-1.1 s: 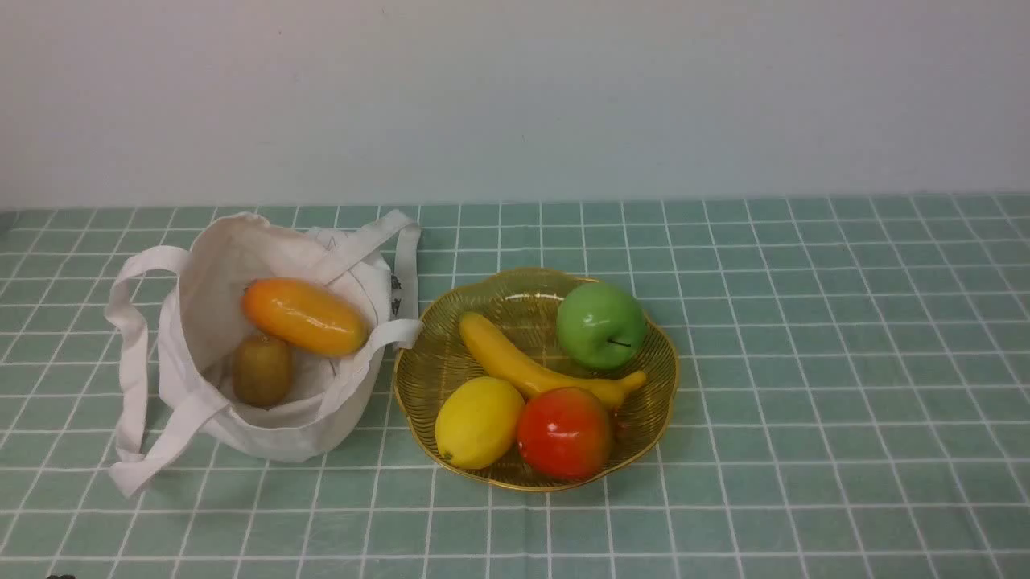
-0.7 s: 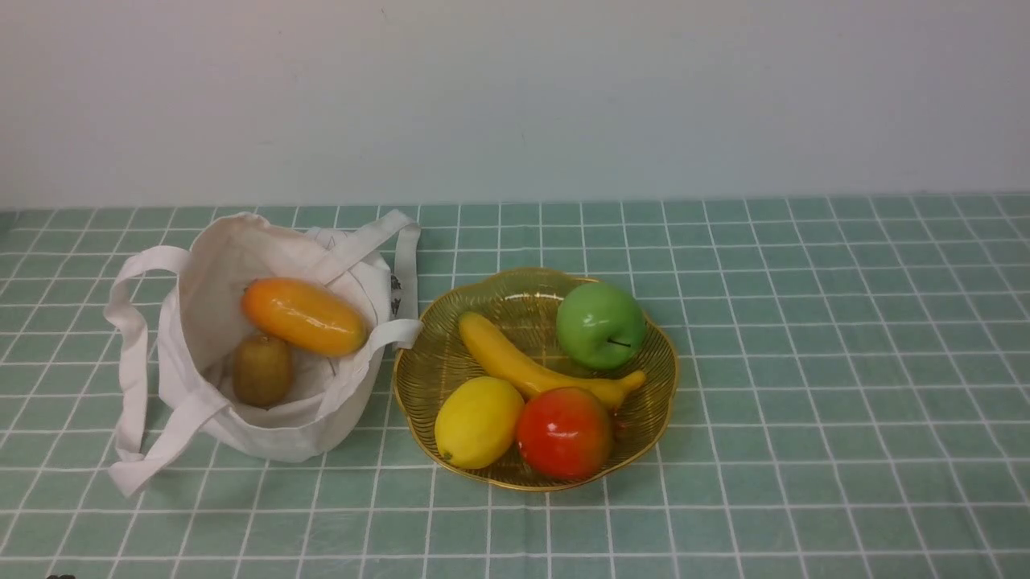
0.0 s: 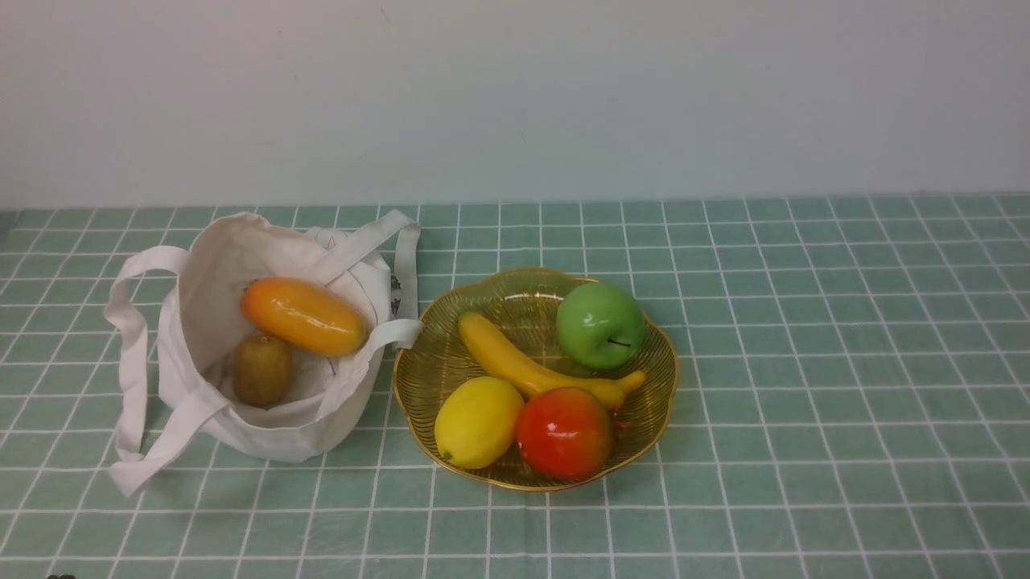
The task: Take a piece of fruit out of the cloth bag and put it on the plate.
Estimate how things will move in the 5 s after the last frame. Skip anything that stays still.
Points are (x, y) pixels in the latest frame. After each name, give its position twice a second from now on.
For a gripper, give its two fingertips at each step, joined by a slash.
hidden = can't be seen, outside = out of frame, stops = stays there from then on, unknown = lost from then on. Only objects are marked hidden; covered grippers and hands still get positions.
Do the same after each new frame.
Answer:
brown kiwi: (262, 370) (262, 370) (262, 370) (262, 370) (262, 370) (262, 370) (262, 370) (262, 371) (262, 373) (201, 331) (449, 295)
orange mango: (304, 317) (304, 317) (304, 317) (304, 317) (304, 317) (304, 317) (304, 317) (304, 317) (303, 317) (265, 362) (264, 373)
robot's left gripper: outside outside outside (148, 564)/(148, 564) (224, 432)/(224, 432) (276, 309)/(278, 309) (229, 333)/(292, 346) (223, 355)/(287, 372) (247, 353)/(290, 364) (173, 305)/(225, 317) (429, 267)/(473, 267)

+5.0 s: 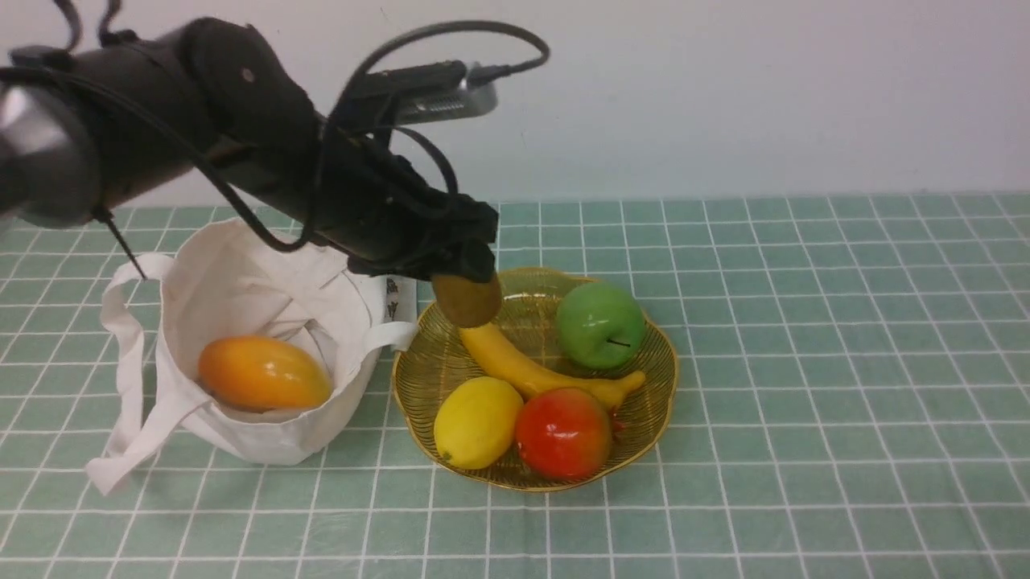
brown kiwi: (467, 293) (534, 326) (540, 328) (525, 312) stops
robot's left gripper: (439, 269)/(483, 270) (498, 303)/(563, 302) (491, 260)/(546, 266) (315, 260)/(315, 260) (150, 448)/(150, 448) (103, 508)/(103, 508) (79, 534)/(79, 534) outside outside stops

